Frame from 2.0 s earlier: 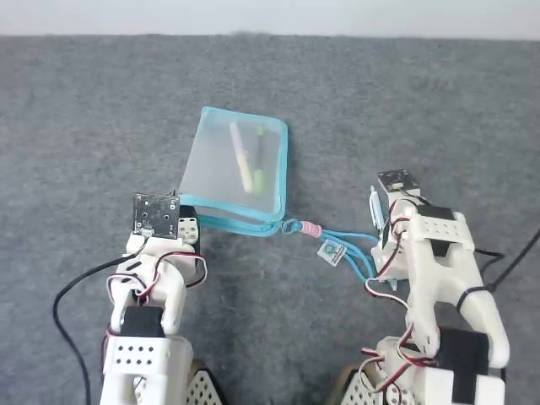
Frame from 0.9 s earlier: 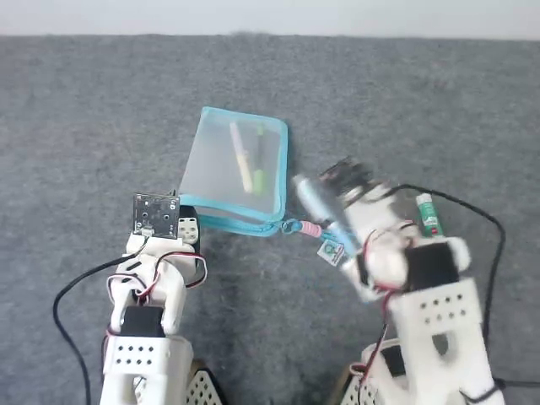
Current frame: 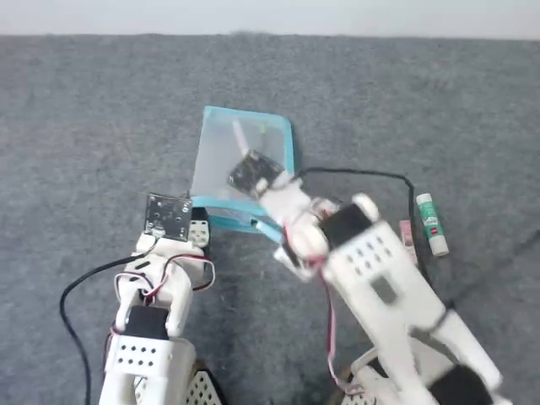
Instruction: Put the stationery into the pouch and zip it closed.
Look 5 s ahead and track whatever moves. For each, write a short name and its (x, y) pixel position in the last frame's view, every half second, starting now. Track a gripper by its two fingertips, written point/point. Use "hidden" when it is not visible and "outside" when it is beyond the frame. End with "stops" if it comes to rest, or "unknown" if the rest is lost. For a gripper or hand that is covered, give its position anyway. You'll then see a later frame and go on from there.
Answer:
blue-trimmed mesh zip pouch: (244, 170) (243, 162) (252, 169) (236, 172) (268, 177) (270, 176) (267, 174) (257, 172) (267, 174) stops
light blue pen: (277, 236) (274, 181) (275, 198) (251, 203) (283, 209) (285, 206) (282, 202) (273, 194) (282, 195) (281, 195) (277, 193)
white and yellow pen: (247, 154) (240, 146) (252, 151) (243, 156) (271, 161) (272, 159) (269, 158) (257, 154) (266, 156) stops
green and black pen: (264, 159) (261, 147) (269, 156) (262, 161) (289, 165) (290, 163) (286, 160) (276, 157) (285, 159) (285, 159) hidden
left gripper: (191, 202)/(197, 205) (210, 203)/(217, 207) (210, 205)/(217, 208) (180, 204)/(186, 206) (217, 210)/(223, 213) (221, 211)/(227, 214) stops
right gripper: (283, 247)/(289, 239) (289, 196)/(301, 182) (280, 202)/(302, 187) (337, 215)/(362, 205) (334, 232)/(357, 222) (313, 233)/(334, 221) (290, 231)/(308, 217) (281, 232)/(294, 220) (291, 250)/(303, 239) (288, 243)/(300, 232) (286, 227)/(299, 216)

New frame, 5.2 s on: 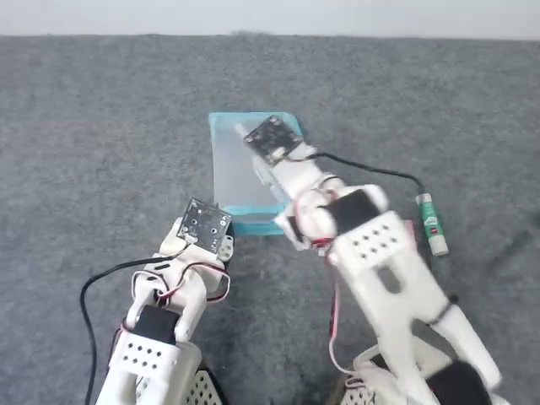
blue-trimmed mesh zip pouch: (263, 173) (265, 174) (265, 174) (265, 174) (265, 174) (265, 174) (265, 174) (260, 172) (254, 167) stops
light blue pen: (276, 192) (278, 193) (278, 193) (278, 193) (278, 193) (278, 193) (278, 193) (270, 179) (256, 161) (249, 157) (249, 161)
green and white glue stick: (432, 224) (432, 224) (432, 224) (432, 224) (415, 217) (324, 249) (287, 242) hidden (211, 142) (212, 140) (213, 138)
white and yellow pen: (262, 155) (263, 156) (263, 156) (263, 156) (263, 156) (265, 156) (265, 156) hidden (247, 149) stops
green and black pen: hidden (283, 158) (283, 158) (283, 158) (283, 158) (284, 158) (284, 158) hidden hidden hidden (272, 151)
right gripper: (285, 222)/(299, 211) (380, 233)/(399, 227) (428, 229)/(450, 224) (427, 230)/(445, 224) (411, 226)/(426, 220) (328, 262)/(338, 250) (287, 253)/(297, 240) (267, 222)/(279, 210) (254, 197)/(274, 183) (304, 213)/(329, 200) (378, 243)/(404, 236)

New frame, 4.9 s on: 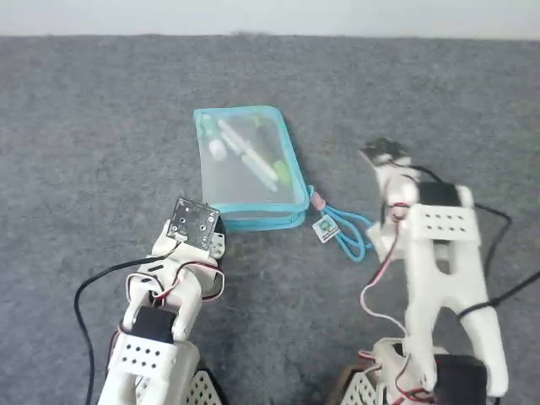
blue-trimmed mesh zip pouch: (251, 168) (251, 168) (251, 168) (251, 168) (255, 169) (260, 169) (255, 166) (236, 160) (239, 162) (253, 167) (256, 167)
light blue pen: (249, 161) (249, 161) (249, 161) (249, 161) (253, 162) (259, 162) (253, 159) (229, 154) (235, 156) (253, 159) (256, 160)
green and white glue stick: (213, 138) (213, 138) (213, 138) (213, 138) (217, 138) (222, 139) (215, 140) (189, 144) (198, 143) (218, 140) (220, 141)
pink eraser: hidden hidden hidden (386, 241) (333, 237) (294, 227) (284, 211) (273, 196) hidden (259, 172) (262, 173)
white and yellow pen: (248, 150) (248, 150) (248, 150) (248, 150) (252, 151) (258, 151) (250, 149) (224, 146) (233, 146) (253, 149) (256, 150)
left gripper: (212, 208)/(218, 212) (212, 208)/(218, 212) (212, 208)/(218, 212) (212, 208)/(218, 212) (217, 210)/(223, 213) (226, 211)/(232, 215) (226, 211)/(232, 214) (224, 210)/(230, 213) (227, 211)/(233, 214) (231, 212)/(237, 215) (232, 213)/(238, 216)
right gripper: (375, 242)/(401, 235) (390, 246)/(415, 240) (395, 246)/(419, 240) (380, 246)/(394, 240) (329, 245)/(341, 235) (289, 233)/(300, 223) (276, 213)/(287, 204) (261, 196)/(274, 185) (252, 191)/(271, 177) (276, 209)/(296, 196) (305, 236)/(325, 224)

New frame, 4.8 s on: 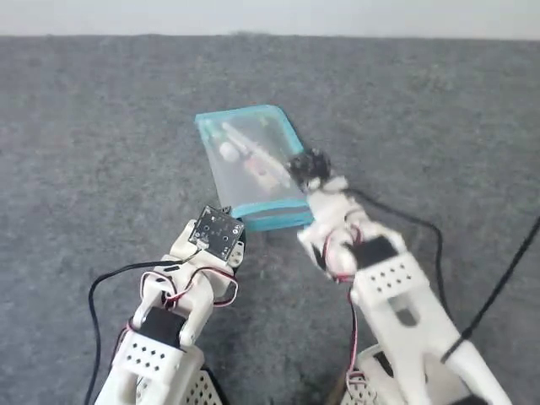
blue-trimmed mesh zip pouch: (256, 167) (256, 167) (252, 165) (248, 162) (247, 162) (240, 160) (234, 159) (245, 163) (261, 167) (284, 183) (297, 195)
light blue pen: (256, 160) (256, 160) (252, 158) (248, 156) (247, 156) (237, 155) (230, 154) (243, 156) (261, 159) (289, 177) (304, 192)
green and white glue stick: (220, 141) (220, 141) (216, 141) (211, 141) (210, 141) (198, 141) (189, 142) (205, 139) (229, 136) (273, 148) (298, 159)
pink eraser: (262, 173) (262, 173) (259, 171) (256, 169) (255, 169) (247, 168) (241, 167) (248, 170) (262, 172) (281, 186) (290, 196)
white and yellow pen: (256, 150) (256, 150) (252, 149) (248, 148) (247, 148) (235, 147) (227, 147) (241, 148) (263, 151) (297, 172) (316, 191)
green and black pen: (280, 150) (280, 150) (277, 148) (273, 146) (272, 145) (260, 144) (250, 143) (265, 147) (287, 153) (320, 174) (337, 194)
left gripper: (232, 213)/(238, 216) (232, 213)/(238, 216) (232, 213)/(238, 216) (232, 213)/(238, 216) (232, 213)/(238, 216) (231, 212)/(237, 215) (230, 212)/(236, 215) (224, 211)/(230, 214) (219, 210)/(225, 213) stops
right gripper: (305, 236)/(326, 224) (305, 236)/(324, 224) (307, 225)/(326, 212) (309, 214)/(327, 201) (314, 210)/(331, 198) (315, 208)/(328, 198) (316, 200)/(325, 193) (325, 208)/(332, 203) (336, 224)/(343, 219) (320, 259)/(326, 253) (297, 295)/(302, 287)

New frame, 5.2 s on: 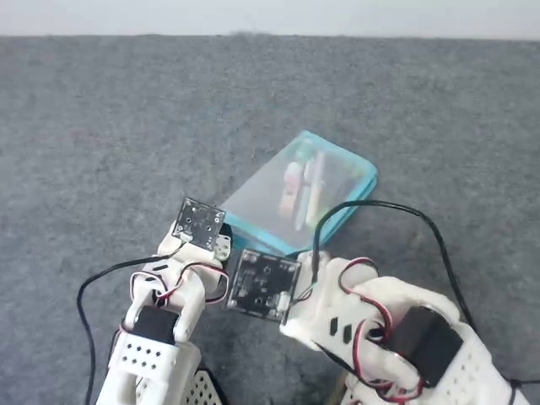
blue-trimmed mesh zip pouch: (299, 197) (278, 189) (253, 177) (270, 175) (270, 175) (267, 175) (259, 172) (258, 171) (259, 170) (258, 168) (289, 187)
light blue pen: (305, 195) (285, 188) (258, 171) (270, 168) (270, 168) (266, 166) (257, 163) (256, 163) (258, 162) (259, 159) (292, 183)
green and white glue stick: (300, 160) (274, 153) (233, 138) (240, 138) (240, 138) (237, 137) (228, 134) (225, 135) (226, 137) (227, 136) (277, 149)
pink eraser: (289, 197) (270, 190) (247, 172) (261, 172) (261, 172) (258, 171) (252, 169) (250, 168) (252, 167) (253, 164) (281, 187)
white and yellow pen: (316, 194) (294, 182) (263, 161) (273, 159) (273, 159) (270, 157) (261, 153) (258, 152) (261, 152) (262, 150) (300, 177)
green and black pen: (337, 198) (317, 195) (286, 170) (298, 163) (298, 163) (295, 161) (287, 157) (285, 155) (287, 154) (289, 152) (322, 191)
left gripper: (219, 212)/(224, 215) (200, 211)/(206, 214) (195, 208)/(201, 211) (224, 214)/(229, 218) stops
right gripper: (290, 305)/(294, 297) (301, 284)/(309, 274) (327, 243)/(343, 230) (334, 240)/(352, 228) (340, 247)/(359, 235) (333, 250)/(353, 237) (309, 248)/(326, 234) (309, 238)/(320, 228) (315, 230)/(322, 224) (310, 229)/(317, 223) (270, 273)/(275, 266)

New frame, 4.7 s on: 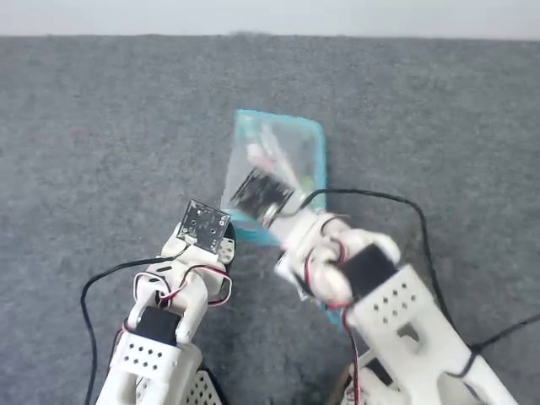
blue-trimmed mesh zip pouch: (276, 179) (297, 193) (300, 197) (298, 198) (296, 198) (295, 196) (293, 192) (293, 188) (293, 184) (292, 170) (299, 153)
light blue pen: (278, 168) (302, 192) (308, 197) (305, 197) (302, 197) (301, 193) (299, 188) (298, 184) (296, 183) (296, 170) (309, 153)
green and white glue stick: (251, 140) (294, 155) (303, 162) (300, 160) (297, 158) (292, 156) (286, 152) (283, 150) (283, 149) (286, 139) (301, 121)
pink eraser: (266, 172) (291, 197) (296, 199) (294, 200) (291, 201) (290, 198) (289, 193) (288, 190) (286, 188) hidden hidden
white and yellow pen: (283, 161) (311, 188) (318, 194) (315, 193) (312, 193) (309, 189) (306, 183) (304, 179) (303, 178) (305, 167) (319, 152)
green and black pen: (306, 170) (332, 205) (340, 208) (337, 208) (333, 209) (331, 204) (330, 196) (329, 191) (328, 190) (330, 177) (342, 165)
left gripper: (224, 215)/(229, 219) (224, 217)/(230, 220) (224, 217)/(230, 220) (223, 217)/(229, 221) (222, 218)/(228, 221) (224, 218)/(230, 222) (228, 219)/(234, 222) (231, 219)/(238, 223) (231, 219)/(239, 224) (213, 206)/(249, 216) (235, 214)/(280, 242)
right gripper: (286, 259)/(292, 252) (260, 283)/(264, 275) (256, 288)/(262, 278) (272, 288)/(289, 259) (287, 288)/(317, 240) (289, 281)/(322, 233) (283, 269)/(312, 234) (282, 258)/(305, 236) (292, 246)/(302, 236) (298, 224)/(305, 218) (297, 197)/(305, 192)

